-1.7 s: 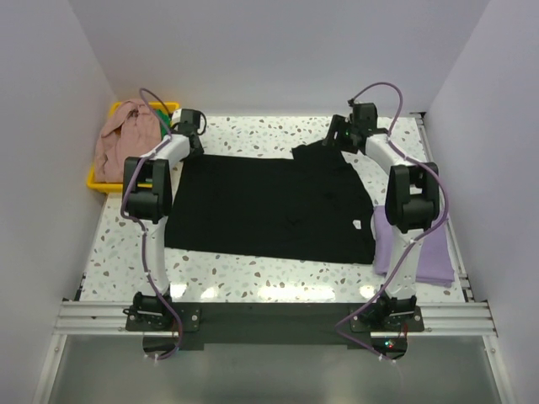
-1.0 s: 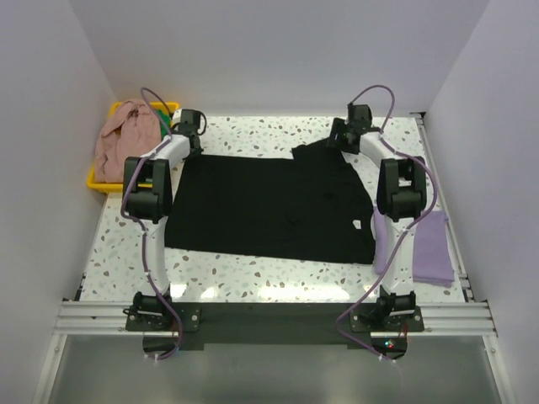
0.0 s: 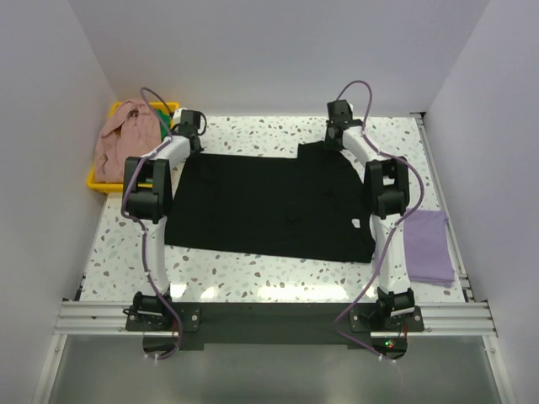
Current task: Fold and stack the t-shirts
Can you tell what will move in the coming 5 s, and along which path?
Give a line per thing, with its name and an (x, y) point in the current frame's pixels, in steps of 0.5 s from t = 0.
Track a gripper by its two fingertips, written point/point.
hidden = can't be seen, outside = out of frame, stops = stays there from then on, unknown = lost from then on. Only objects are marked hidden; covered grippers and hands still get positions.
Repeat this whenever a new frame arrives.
black t-shirt: (274, 205) (274, 200) (275, 199) (275, 199) (275, 199) (275, 199) (275, 193) (274, 196) (274, 203) (274, 209) (274, 213)
robot's left gripper: (189, 153)/(190, 153) (189, 152)/(193, 150) (187, 148)/(197, 144) (191, 140)/(198, 136) (193, 146)/(197, 144) (195, 145)/(195, 145) (193, 136)/(193, 136) (186, 146)/(186, 146) (184, 162)/(184, 162) (180, 172)/(180, 172) (176, 187)/(181, 184)
robot's right gripper: (332, 148)/(334, 148) (338, 138)/(339, 139) (337, 137)/(338, 138) (336, 139)/(337, 139) (336, 140)/(336, 141) (337, 140)/(338, 140) (345, 129)/(346, 129) (350, 144)/(351, 144) (351, 176)/(352, 176) (352, 193)/(353, 194) (348, 208)/(353, 210)

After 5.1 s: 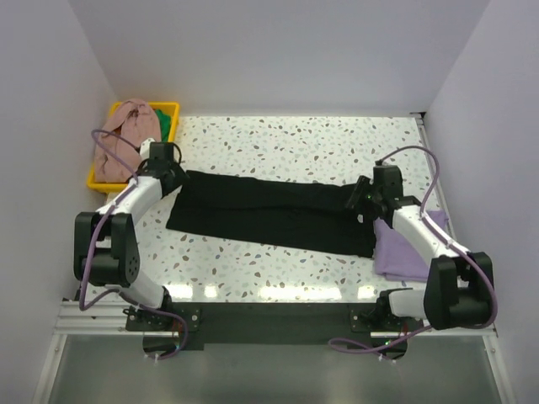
robot's left gripper: (171, 186)/(182, 179) (200, 181)/(208, 176) (255, 180)/(265, 177) (288, 189)/(297, 188) (307, 193)/(316, 194) (316, 198)/(324, 199) (313, 214)/(318, 215) (306, 216)/(310, 217) (289, 201)/(294, 202) (262, 198)/(269, 197) (238, 188)/(245, 186)
robot's right gripper: (345, 204)/(357, 209) (344, 187)/(358, 193) (348, 188)/(367, 195) (344, 198)/(354, 203) (342, 206)/(344, 207) (339, 220)/(342, 221) (338, 224)/(344, 227) (339, 222)/(348, 227) (332, 213)/(341, 217) (323, 226)/(334, 229) (313, 227)/(329, 231)

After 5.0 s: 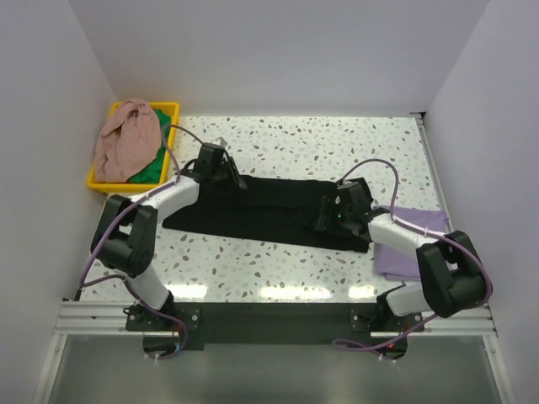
black t-shirt: (269, 210) (272, 211) (273, 210) (279, 210) (284, 212) (283, 211) (281, 209) (286, 200) (296, 190) stops
robot's left gripper: (238, 188)/(245, 186) (221, 188)/(229, 185) (216, 195)/(223, 194) (227, 230)/(233, 227) (251, 240)/(263, 236) (231, 242)/(237, 241) (228, 248)/(228, 248) (241, 245)/(241, 245) (244, 234)/(251, 233) (245, 237)/(255, 238) (247, 250)/(255, 252)
robot's right gripper: (313, 227)/(329, 231) (322, 209)/(342, 215) (328, 203)/(347, 211) (314, 161)/(333, 166) (292, 142)/(314, 145) (306, 149)/(327, 154) (305, 167)/(323, 172) (297, 146)/(317, 150) (306, 143)/(330, 146) (303, 210)/(325, 211) (306, 246)/(322, 245)

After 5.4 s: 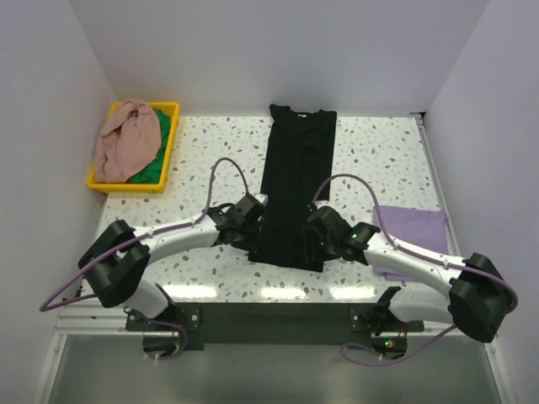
black t-shirt: (296, 190) (296, 190) (296, 190) (296, 190) (294, 192) (292, 195) (291, 197) (291, 198) (291, 200) stops
robot's left gripper: (249, 246)/(256, 248) (253, 247)/(256, 248) (251, 248)/(258, 250) (254, 250)/(254, 250) (253, 247)/(253, 247) (248, 253)/(248, 253) (245, 259)/(252, 260) (247, 259)/(253, 260) (249, 262)/(249, 262) stops
robot's right gripper: (304, 256)/(318, 254) (308, 265)/(320, 263) (308, 264)/(319, 263) (308, 264)/(319, 263) (311, 265)/(317, 264) (319, 271)/(322, 270) (317, 270)/(325, 269) (311, 275)/(321, 274) (318, 277)/(321, 277) (321, 279)/(328, 279) (312, 279)/(323, 278)

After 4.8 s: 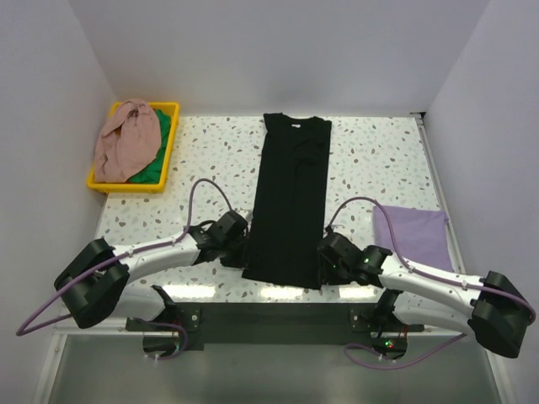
black t-shirt: (290, 203) (290, 203) (290, 205) (290, 207) (290, 208) (290, 208) (290, 208) (290, 202) (291, 190) (291, 181) (291, 175)
robot's left gripper: (248, 266)/(248, 266) (248, 268)/(248, 268) (251, 270)/(251, 270) (244, 275)/(254, 275) (241, 275)/(251, 275) (247, 279)/(253, 279) (249, 283)/(250, 283) (249, 283)/(249, 283) (266, 238)/(266, 238) (269, 198)/(269, 198) (268, 176)/(268, 176)
robot's right gripper: (316, 279)/(328, 279) (315, 279)/(316, 279) (323, 279)/(323, 279) (320, 284)/(331, 285) (317, 285)/(333, 288) (310, 289)/(322, 292) (315, 291)/(323, 294) (320, 292)/(321, 292) (315, 238)/(315, 238) (314, 203)/(315, 203) (317, 184)/(317, 184)

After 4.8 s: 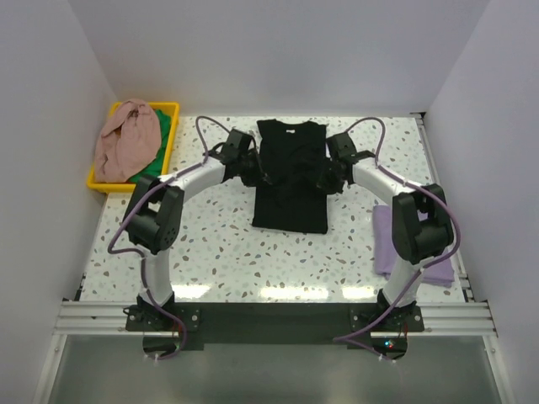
black t-shirt: (291, 176) (291, 173) (291, 172) (291, 172) (291, 172) (288, 172) (287, 183) (288, 209) (288, 221) (288, 226) (288, 226)
robot's left gripper: (270, 183)/(270, 183) (266, 174)/(266, 174) (260, 169)/(266, 166) (261, 157)/(262, 157) (278, 170)/(278, 170) (271, 172)/(271, 172) (261, 192)/(261, 192) (255, 227)/(255, 227) (255, 220)/(256, 219) (257, 210)/(258, 209) (257, 210)/(258, 210)
robot's right gripper: (318, 192)/(318, 192) (318, 178)/(318, 178) (320, 172)/(326, 176) (318, 165)/(330, 171) (298, 167)/(308, 169) (302, 171)/(314, 174) (304, 188)/(317, 190) (304, 229)/(317, 229) (294, 201)/(311, 200) (258, 165)/(271, 162) (256, 157)/(267, 154)

